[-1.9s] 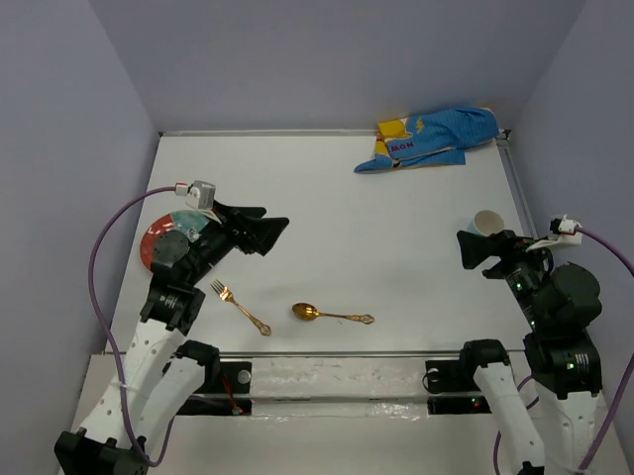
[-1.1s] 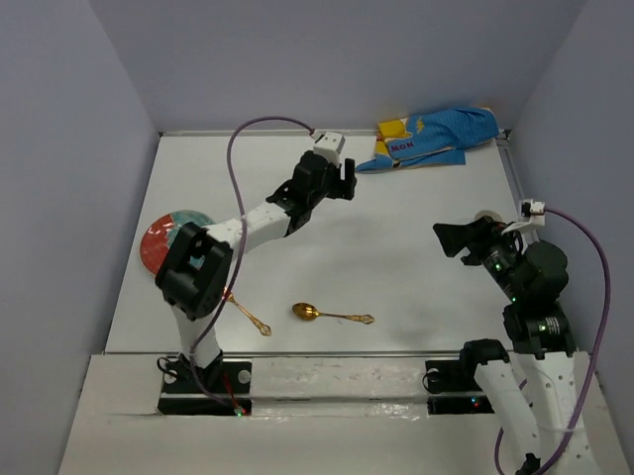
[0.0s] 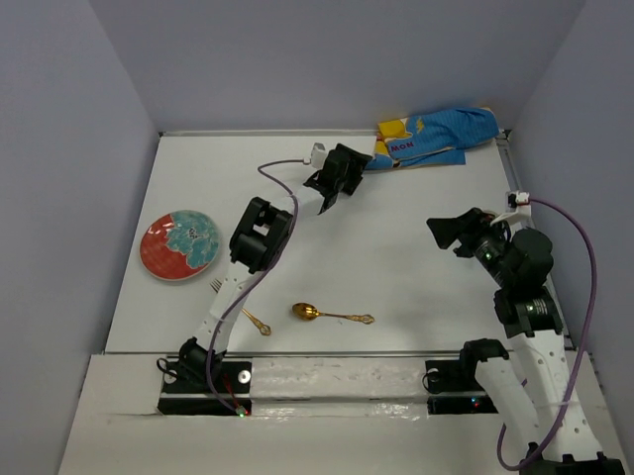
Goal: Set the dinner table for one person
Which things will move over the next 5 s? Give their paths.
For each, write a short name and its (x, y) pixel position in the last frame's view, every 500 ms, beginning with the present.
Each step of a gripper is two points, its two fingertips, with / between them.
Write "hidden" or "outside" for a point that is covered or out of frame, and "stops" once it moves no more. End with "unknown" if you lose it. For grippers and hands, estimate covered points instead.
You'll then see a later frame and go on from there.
blue Pikachu placemat: (434, 140) (434, 140) (422, 139) (310, 112) (355, 152) (357, 207) (335, 234) (330, 238) stops
robot's left gripper: (362, 176)/(371, 156) (367, 166)/(370, 156) (356, 155)/(356, 155) (337, 43)/(337, 43) (369, 79)/(369, 79) (329, 128)/(329, 128) (265, 221)/(265, 221) (268, 213)/(268, 213) stops
robot's right gripper: (428, 219)/(446, 223) (426, 219)/(445, 223) (425, 217)/(444, 222) (420, 200)/(436, 204) (417, 198)/(432, 203) (418, 182)/(434, 188) (364, 201)/(382, 202) (349, 188)/(354, 188) (355, 195)/(366, 196) (354, 208)/(365, 212) (356, 206)/(360, 208)

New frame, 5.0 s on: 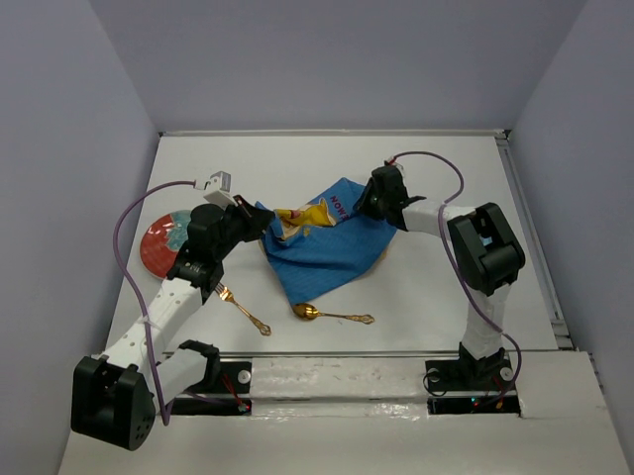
blue Pikachu placemat: (329, 238) (330, 238) (333, 193) (323, 192) (325, 176) (318, 148) (314, 191) (317, 212) (318, 221) stops
robot's left gripper: (272, 212)/(272, 212) (271, 211)/(271, 211) (244, 155)/(244, 155) (213, 151)/(213, 151) (233, 138)/(233, 138) (223, 121)/(223, 121) (243, 225)/(243, 225) (245, 242)/(245, 242) (224, 245)/(242, 230) (220, 208)/(244, 199) (218, 200)/(251, 200)
robot's right gripper: (356, 206)/(360, 208) (362, 207)/(362, 207) (419, 124)/(419, 124) (443, 130)/(443, 130) (422, 113)/(422, 113) (425, 95)/(425, 95) (405, 230)/(405, 230) (409, 257)/(409, 257) (411, 255)/(427, 262) (392, 213)/(409, 219) (395, 212)/(395, 212)

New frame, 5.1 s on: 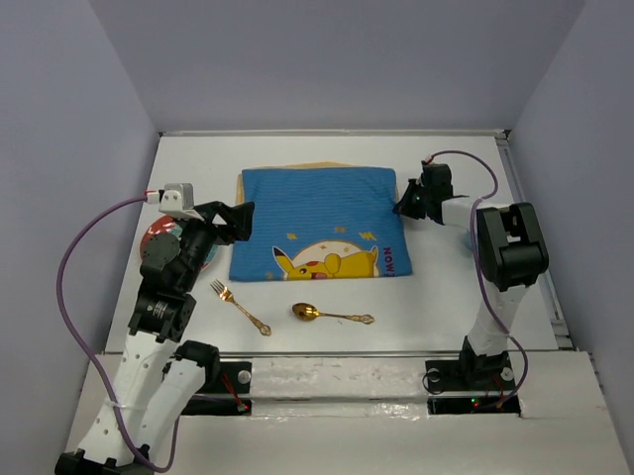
light blue mug: (483, 232) (483, 232) (483, 232) (483, 232) (483, 232) (483, 232) (483, 231) (415, 156) (388, 167) (381, 170) (380, 172)
robot's left gripper: (219, 201)/(252, 202) (221, 202)/(253, 203) (221, 202)/(253, 203) (227, 204)/(259, 208) (240, 215)/(272, 229) (243, 220)/(275, 235) (244, 220)/(276, 235) (240, 216)/(273, 228) stops
robot's right gripper: (397, 209)/(397, 209) (404, 207)/(404, 207) (400, 204)/(412, 208) (438, 178)/(446, 181) (515, 210)/(532, 224) (497, 229)/(508, 238) (503, 233)/(503, 233) (433, 149)/(433, 149) (396, 163)/(396, 163) (395, 162)/(395, 162) (390, 164)/(401, 165)

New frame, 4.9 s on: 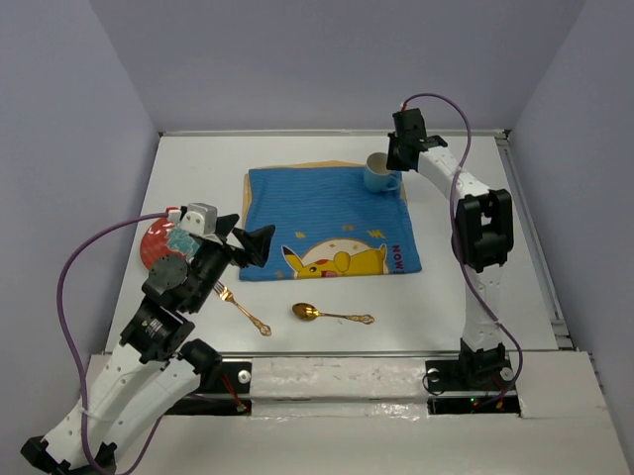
red and teal plate: (180, 244) (180, 244) (180, 244) (180, 244) (180, 244) (179, 244) (178, 246) (194, 227) (269, 213) (313, 215) (315, 221)
robot's left gripper: (239, 214)/(273, 224) (236, 213)/(270, 222) (202, 211)/(238, 210) (187, 213)/(223, 209) (188, 213)/(224, 211) (188, 214)/(223, 212) (188, 214)/(224, 212) (170, 219)/(206, 216) (172, 218)/(207, 215) (183, 216)/(219, 214) (186, 216)/(222, 215)
robot's right gripper: (395, 166)/(395, 166) (382, 153)/(405, 155) (253, 203)/(270, 201) (219, 231)/(232, 233) (212, 239)/(222, 241) (210, 247)/(213, 248) (210, 248)/(210, 248) (226, 234)/(226, 234) (299, 213)/(299, 213) (345, 228)/(345, 229) (341, 232)/(341, 232)

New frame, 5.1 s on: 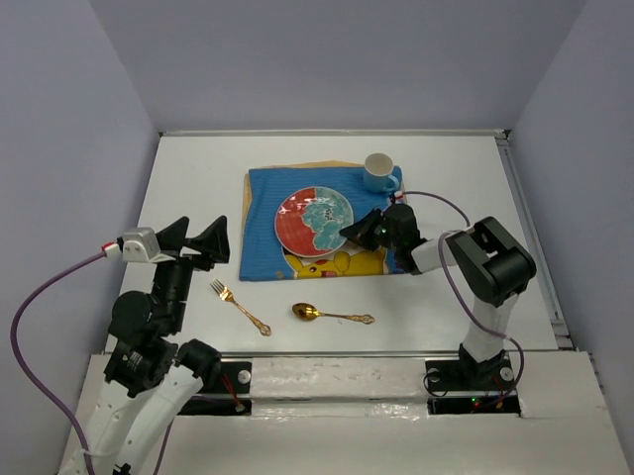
gold spoon: (331, 315) (331, 315) (331, 315) (331, 315) (331, 315) (331, 315) (328, 316) (321, 320) (335, 263) (361, 217) (364, 217)
robot's right gripper: (340, 231)/(340, 231) (338, 231)/(338, 232) (336, 225)/(340, 230) (345, 224)/(352, 231) (342, 255)/(352, 254) (327, 309)/(342, 296) (324, 321)/(332, 311) (317, 321)/(317, 321) (332, 259)/(332, 259) (360, 215)/(360, 215) (366, 216)/(366, 216)

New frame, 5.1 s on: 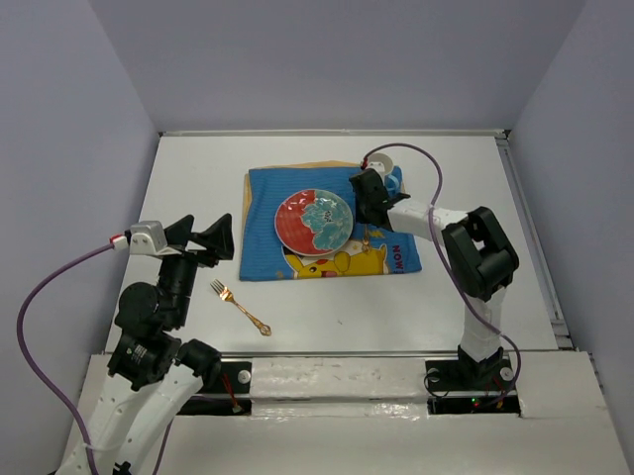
gold fork: (241, 308) (241, 308) (241, 308) (241, 308) (241, 308) (241, 308) (241, 308) (242, 307) (244, 305) (244, 294) (237, 278)
robot's left gripper: (192, 214)/(228, 213) (195, 213)/(231, 212) (198, 213)/(233, 210) (215, 238)/(244, 223) (223, 276)/(245, 259) (231, 311)/(251, 294) (234, 307)/(247, 297) (239, 306)/(252, 296) (247, 303)/(248, 301) (245, 297)/(245, 297) (245, 244)/(245, 244)
robot's right gripper: (366, 213)/(366, 213) (367, 215)/(367, 215) (361, 213)/(372, 213) (361, 212)/(373, 212) (367, 218)/(379, 217) (377, 213)/(390, 211) (399, 207)/(412, 205) (405, 208)/(419, 206) stops

